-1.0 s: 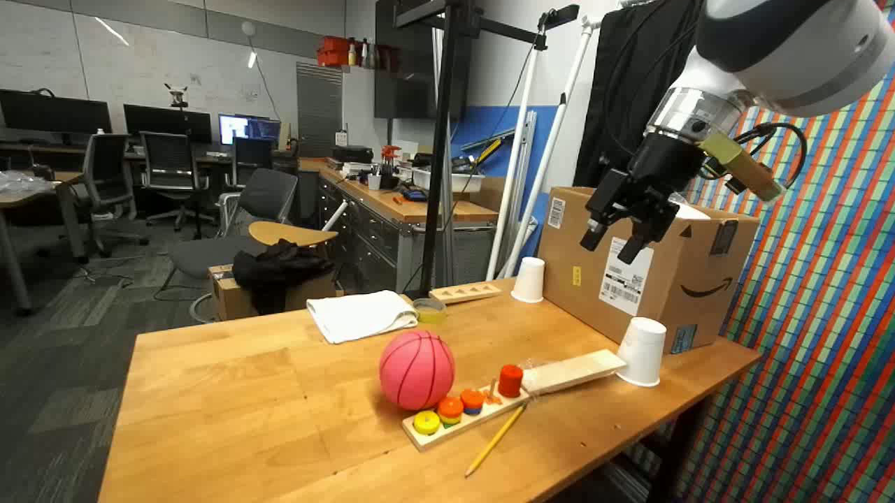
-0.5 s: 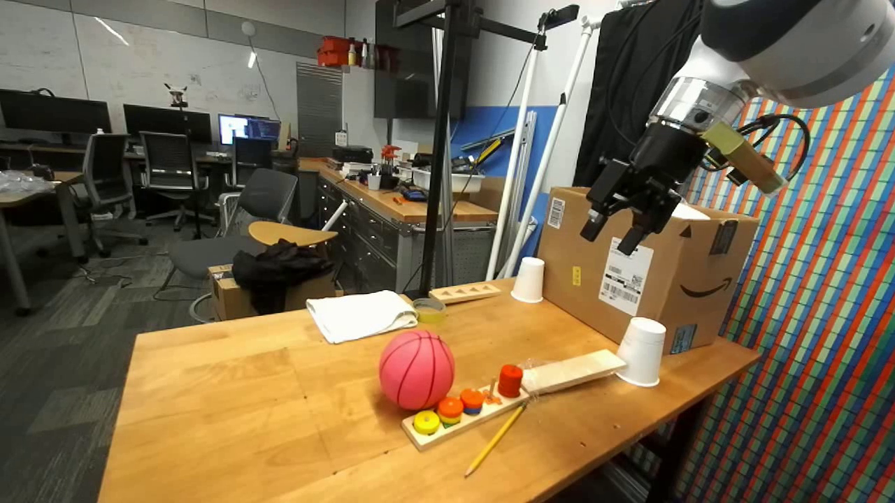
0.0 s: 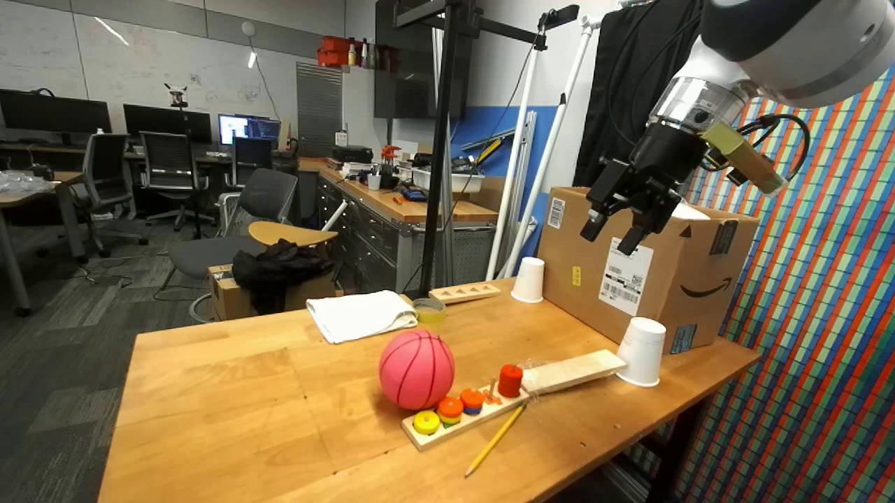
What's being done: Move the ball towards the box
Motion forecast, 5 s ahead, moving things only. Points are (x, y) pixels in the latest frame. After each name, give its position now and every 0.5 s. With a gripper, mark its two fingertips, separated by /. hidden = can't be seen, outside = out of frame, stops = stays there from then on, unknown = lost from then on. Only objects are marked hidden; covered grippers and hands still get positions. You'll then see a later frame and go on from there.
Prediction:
gripper: (623, 253)/(589, 241) (623, 253)/(589, 241) (623, 253)/(589, 241) (620, 254)/(587, 244) (583, 248)/(562, 249) (532, 254)/(523, 271) (456, 246)/(459, 280) (385, 242)/(403, 285) (316, 268)/(339, 313) (319, 307)/(344, 346) (363, 347)/(391, 378)

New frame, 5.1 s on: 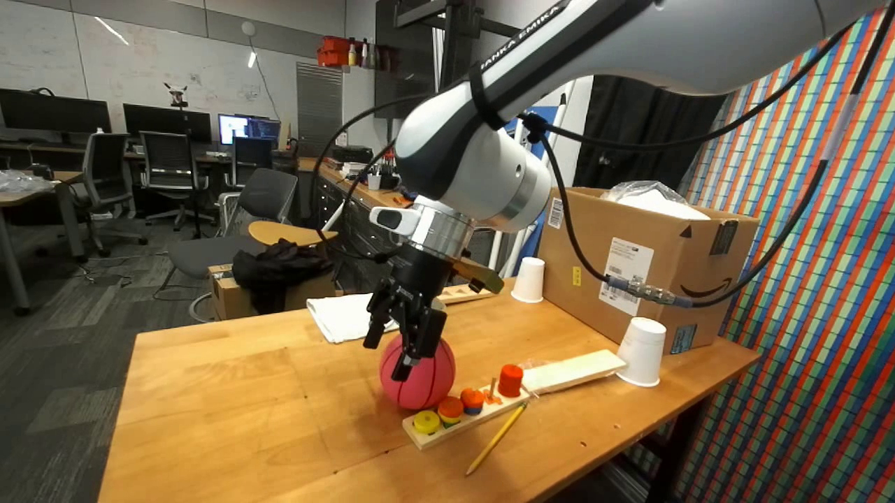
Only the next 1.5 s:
pink basketball: (417, 369) (441, 358) (509, 340) (576, 329)
gripper: (370, 350)/(398, 380) (427, 330)/(449, 354) (530, 258)/(544, 280) (536, 235)/(551, 259)

